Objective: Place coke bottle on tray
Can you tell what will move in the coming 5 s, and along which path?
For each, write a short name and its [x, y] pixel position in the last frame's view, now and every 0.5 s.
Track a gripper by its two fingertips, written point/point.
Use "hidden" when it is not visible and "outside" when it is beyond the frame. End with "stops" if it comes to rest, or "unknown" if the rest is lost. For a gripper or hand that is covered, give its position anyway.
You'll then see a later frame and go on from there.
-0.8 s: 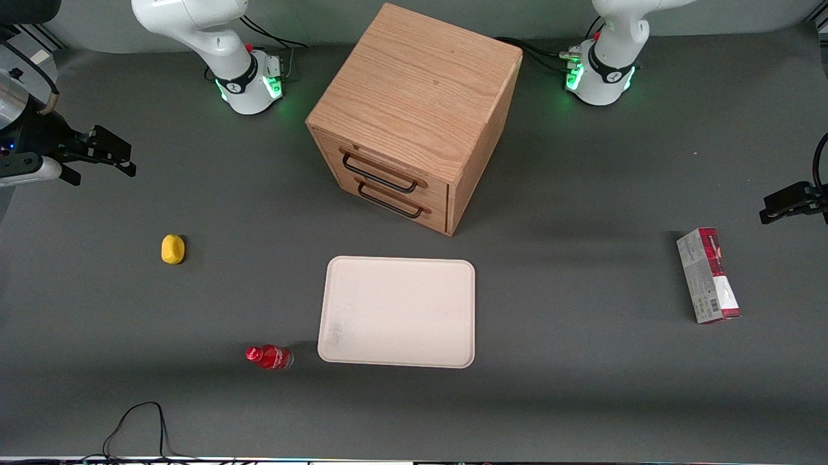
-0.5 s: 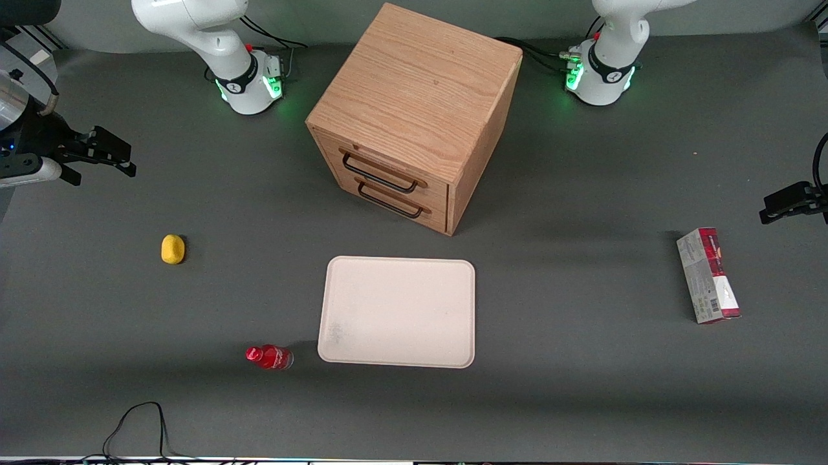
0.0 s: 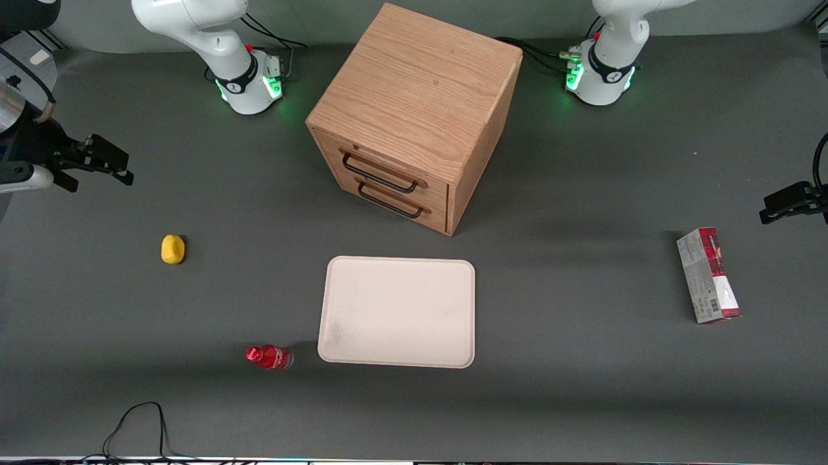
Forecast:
red coke bottle: [270, 357] [270, 357] [270, 357] [270, 357] [270, 357] [263, 353] [247, 331] [273, 306] [325, 314] [337, 322] [342, 325]
gripper: [80, 189]/[131, 182] [108, 264]/[159, 258] [204, 328]/[248, 322] [227, 355]/[267, 349] [244, 358]/[277, 353] [253, 358]/[269, 355] [205, 326]/[224, 324] [259, 297]/[277, 295] [312, 314]/[328, 312] [320, 320]/[335, 318] [312, 324]/[342, 321]

